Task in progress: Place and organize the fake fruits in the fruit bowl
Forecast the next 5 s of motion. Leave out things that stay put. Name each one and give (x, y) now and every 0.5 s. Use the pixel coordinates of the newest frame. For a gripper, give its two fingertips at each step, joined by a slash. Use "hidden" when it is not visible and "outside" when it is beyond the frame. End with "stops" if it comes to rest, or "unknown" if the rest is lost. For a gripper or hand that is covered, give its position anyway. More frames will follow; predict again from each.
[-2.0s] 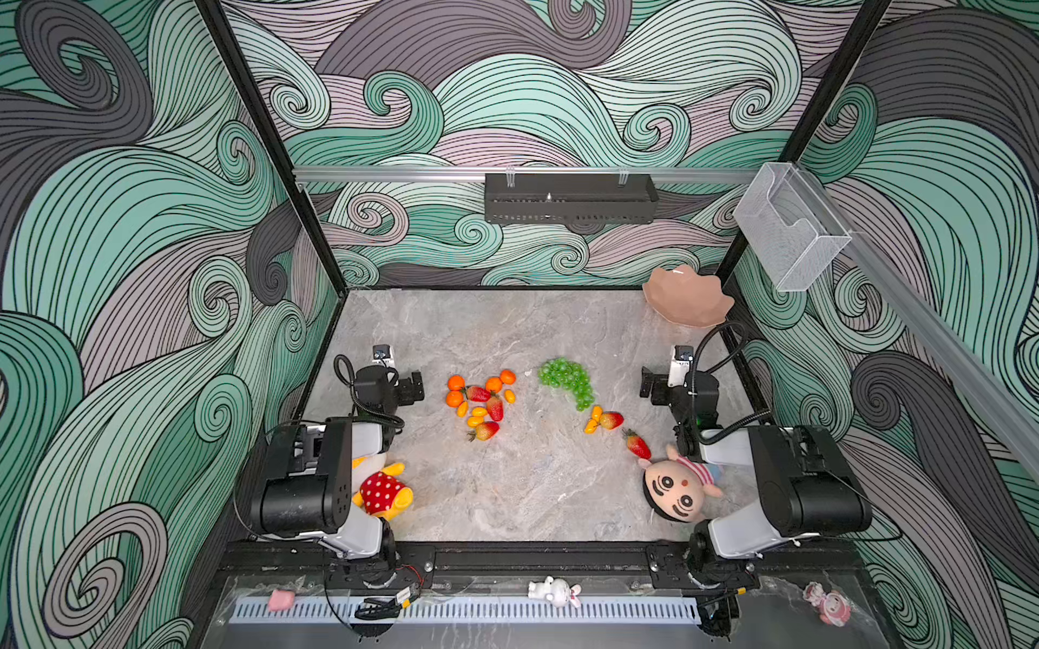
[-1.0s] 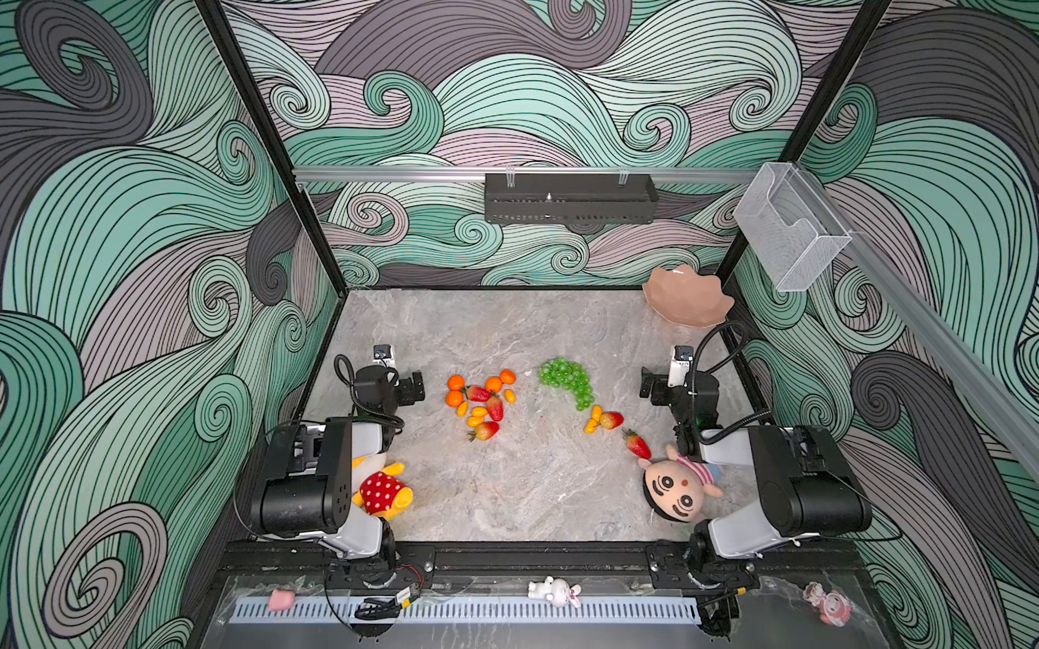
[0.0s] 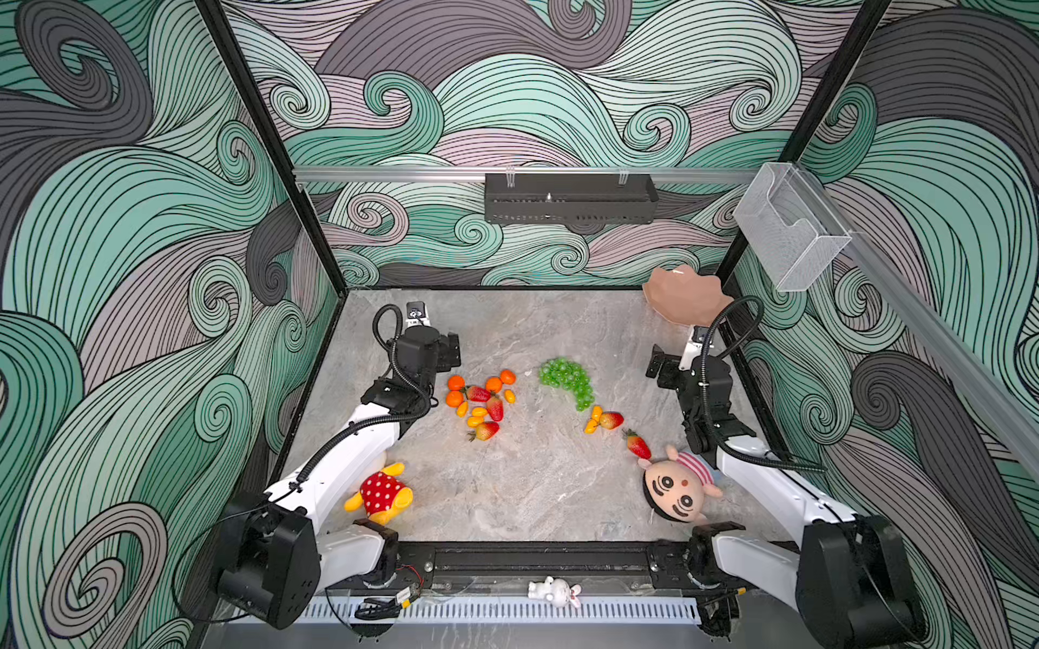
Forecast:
pink scalloped bowl: (687, 297) (687, 297) (687, 297) (688, 297) (690, 297) (690, 296) (689, 297) (684, 304) (641, 318) (567, 319) (540, 327)
robot's left gripper: (405, 339)/(448, 335) (388, 335)/(428, 319) (466, 318)/(504, 314) (474, 339)/(510, 340) (460, 324)/(499, 329) (445, 322)/(486, 326) (443, 321)/(485, 325) (439, 322)/(482, 325) (426, 331)/(469, 330) (412, 357)/(456, 351) (409, 375)/(453, 369)
robot's right gripper: (655, 347)/(697, 354) (666, 348)/(705, 367) (656, 323)/(690, 327) (640, 319)/(668, 315) (647, 318)/(666, 312) (651, 310)/(661, 307) (654, 314)/(658, 313) (659, 311)/(660, 311) (614, 323)/(614, 323) (552, 337)/(552, 337) (536, 357)/(536, 357)

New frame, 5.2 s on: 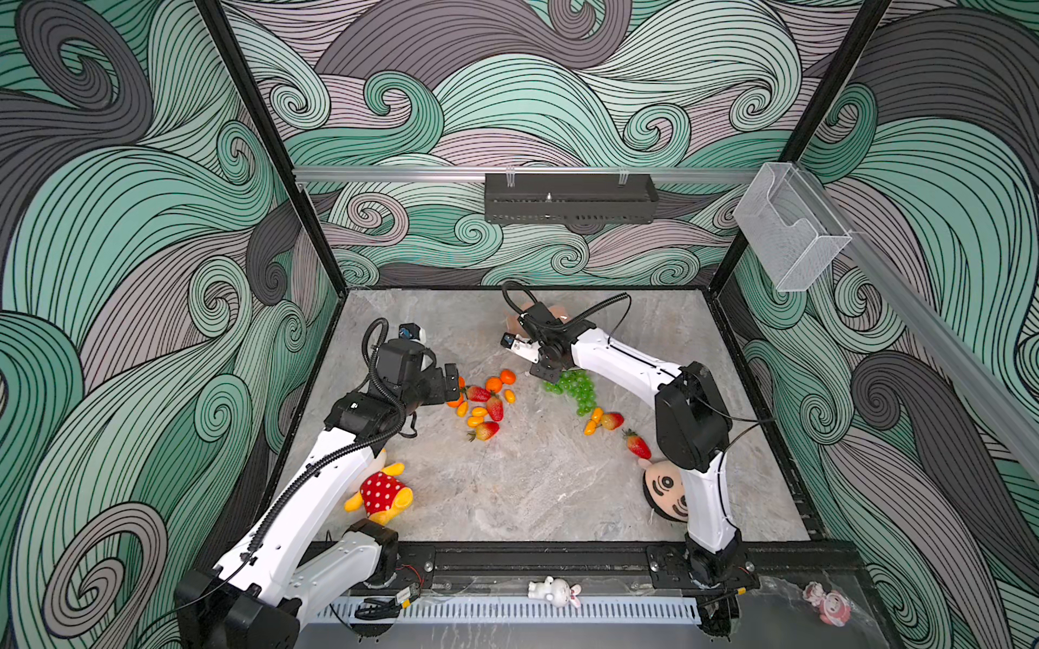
robot's left gripper: (413, 377)/(456, 372) (428, 379)/(469, 376) (428, 379)/(469, 376) (441, 373)/(480, 374) (458, 381)/(494, 375) (431, 387)/(458, 369) (438, 392)/(464, 373) (441, 392)/(465, 373) (441, 393)/(466, 374) (441, 393)/(466, 375) (450, 385)/(481, 375)
robot's right gripper: (545, 365)/(545, 365) (542, 365)/(542, 365) (529, 378)/(532, 369) (535, 370)/(543, 361) (547, 390)/(554, 383) (533, 391)/(539, 384) (536, 392)/(543, 384) (535, 386)/(543, 377) (538, 387)/(544, 379) (541, 381)/(541, 381) (552, 374)/(552, 374)

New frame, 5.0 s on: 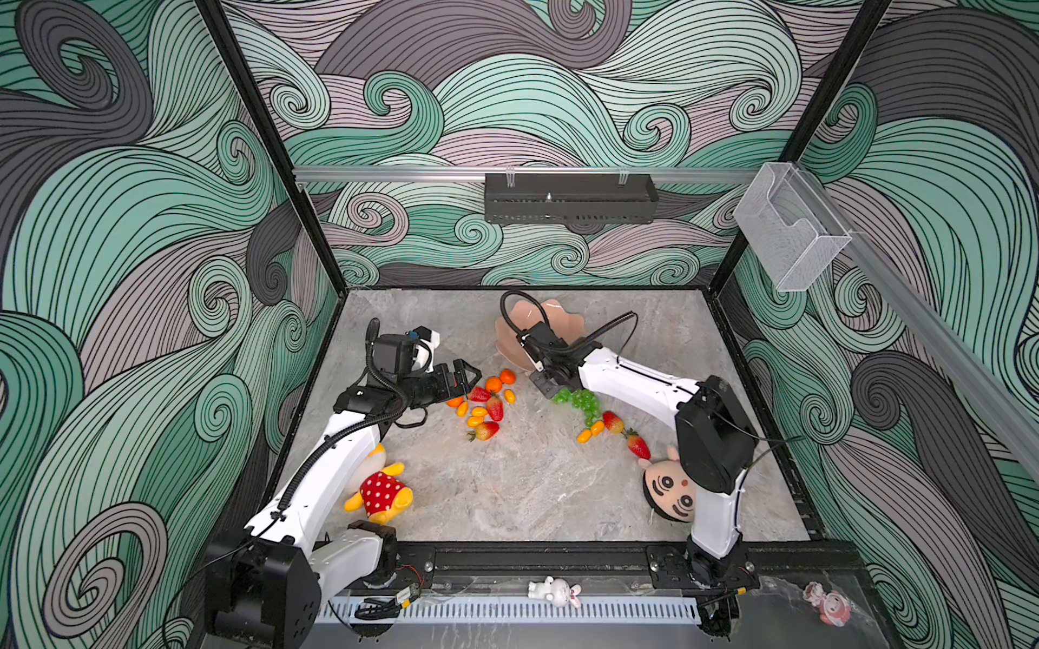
green grape bunch: (578, 401) (578, 394) (577, 378) (573, 342) (549, 331) (541, 340) (550, 340) stops
robot's left gripper: (450, 385)/(481, 375) (486, 364)/(521, 363) (515, 329)/(552, 331) (513, 322)/(548, 330) (495, 313)/(529, 318) (497, 322)/(527, 321) (504, 328)/(532, 324) (503, 330)/(534, 325) (488, 349)/(523, 349) (482, 355)/(513, 352) (493, 359)/(520, 355)
robot's right gripper: (552, 374)/(552, 374) (573, 371)/(573, 371) (582, 350)/(582, 350) (578, 299)/(578, 299) (546, 294)/(547, 294) (548, 307)/(548, 307) (572, 319)/(572, 319) (576, 322)/(586, 321) (584, 340)/(598, 343) (580, 348)/(591, 352) (582, 342)/(584, 343)

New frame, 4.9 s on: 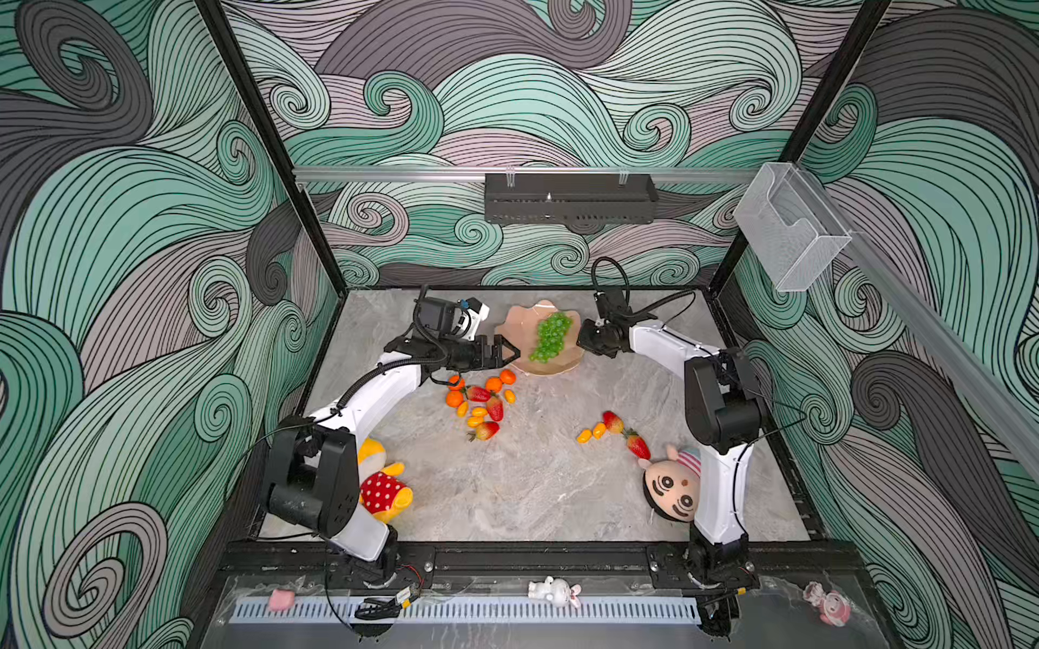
pink scalloped bowl: (541, 337) (545, 339) (557, 357) stops
green grape bunch: (550, 336) (558, 337) (570, 357) stops
robot's left gripper: (492, 358)/(519, 354) (501, 364)/(526, 359) (519, 380)/(546, 382) (508, 391)/(538, 396) (502, 424)/(539, 434) (521, 427)/(558, 439) stops
robot's right gripper: (583, 343)/(584, 344) (590, 345)/(591, 345) (603, 366)/(605, 367) (614, 373)/(626, 378) (627, 412)/(642, 413) (628, 432)/(642, 430) (622, 433)/(636, 430) (621, 435)/(634, 432) (628, 437)/(638, 434) (634, 437)/(642, 435) (637, 437)/(643, 435)

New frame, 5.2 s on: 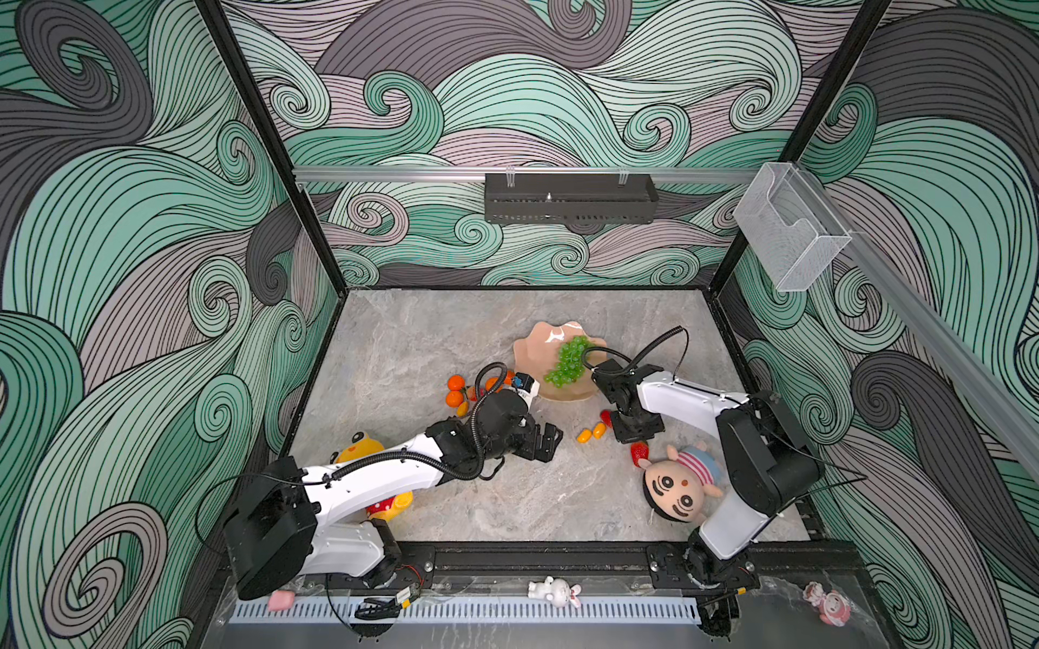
red strawberry: (640, 451) (648, 448) (635, 419) (610, 389) (589, 369) stops
robot's left gripper: (524, 423)/(562, 435) (530, 414)/(568, 427) (522, 398)/(560, 408) (494, 356)/(529, 359) (484, 359)/(513, 358) (460, 352)/(492, 351) (445, 360)/(480, 360) (479, 385)/(515, 391) (518, 411)/(555, 426) (539, 415)/(576, 432) (544, 415)/(581, 432)
robot's right gripper: (638, 436)/(642, 436) (646, 430)/(646, 430) (647, 401)/(648, 401) (603, 356)/(604, 356) (589, 352)/(589, 352) (587, 351)/(596, 350) (589, 341)/(604, 341) (611, 371)/(631, 371) (627, 410)/(652, 413) (617, 416)/(639, 422) (612, 421)/(639, 426)

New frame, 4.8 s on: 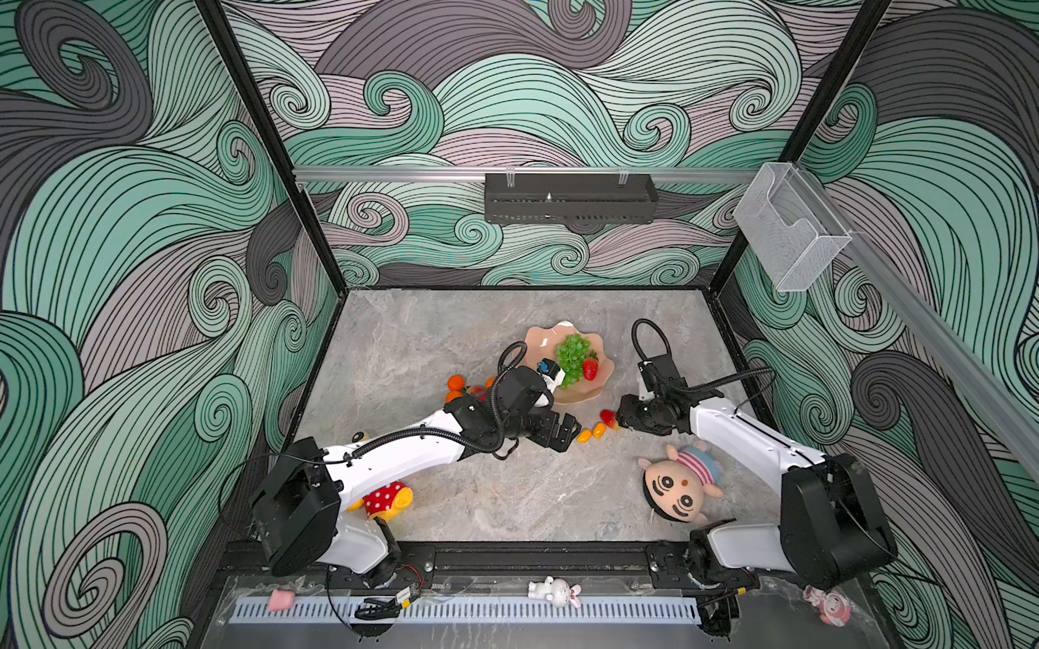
red-yellow strawberry: (612, 419) (612, 419) (610, 419) (610, 419) (610, 419) hidden hidden hidden hidden hidden (581, 381)
robot's left gripper: (543, 412)/(580, 429) (545, 416)/(581, 433) (545, 416)/(582, 433) (546, 418)/(582, 435) (546, 418)/(582, 435) (545, 418)/(582, 435) (530, 397)/(568, 414) (499, 381)/(539, 387) (478, 385)/(516, 384) (475, 391)/(513, 389) (470, 395)/(509, 393)
robot's right gripper: (617, 417)/(638, 422) (608, 421)/(632, 426) (607, 430)/(622, 434) (610, 434)/(617, 436) (614, 437)/(614, 437) (626, 432)/(626, 432) (645, 414)/(645, 414) (615, 394)/(615, 394) (583, 384)/(584, 384) (579, 389)/(587, 389) (583, 376)/(599, 375)

